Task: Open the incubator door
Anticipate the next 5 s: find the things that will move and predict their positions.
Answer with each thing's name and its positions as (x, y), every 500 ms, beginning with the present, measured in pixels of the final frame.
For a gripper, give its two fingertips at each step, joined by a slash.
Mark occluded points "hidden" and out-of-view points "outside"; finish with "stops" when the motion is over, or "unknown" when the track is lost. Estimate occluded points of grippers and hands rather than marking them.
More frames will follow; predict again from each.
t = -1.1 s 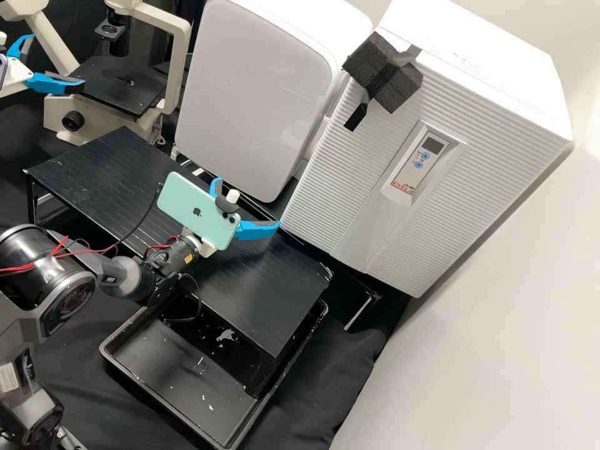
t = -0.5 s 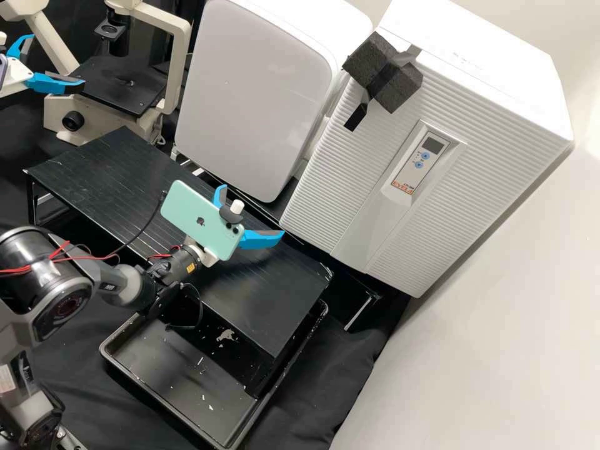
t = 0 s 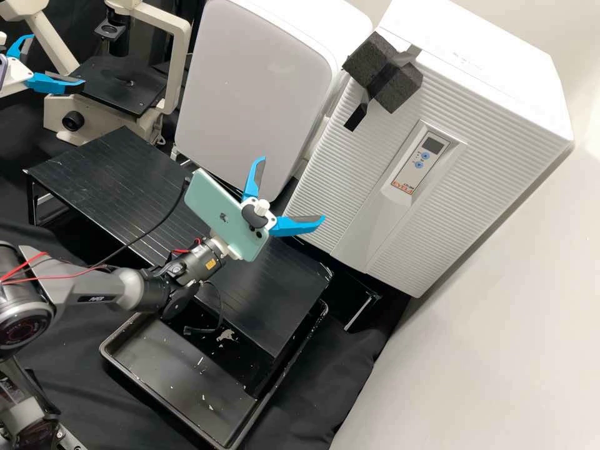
right gripper: (264, 157)/(324, 217) (293, 127)/(345, 197) (308, 122)/(351, 196) (314, 127)/(352, 198) (321, 131)/(357, 203) (323, 130)/(359, 203) (324, 129)/(359, 198) (324, 129)/(357, 184) (324, 130)/(352, 174) (324, 130)/(346, 164) (322, 131)/(342, 157)

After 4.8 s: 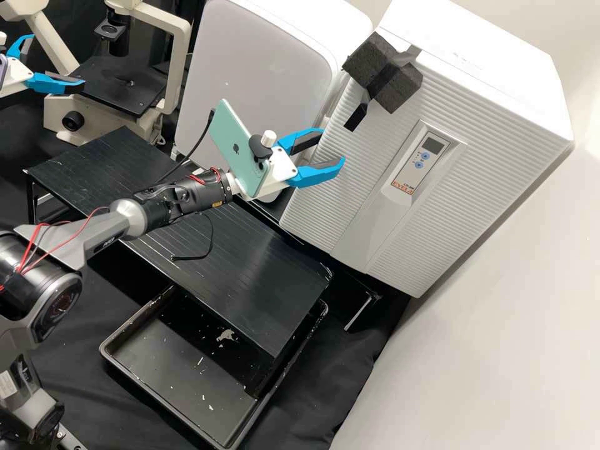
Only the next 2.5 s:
white ribbed incubator door: (412, 170) (412, 174) (414, 188) (420, 213) (427, 225) (434, 238)
right gripper: (323, 130)/(343, 157) (321, 136)/(340, 161) (319, 162)/(335, 185) (316, 196)/(330, 227) (260, 171)/(295, 211) (204, 147)/(261, 195)

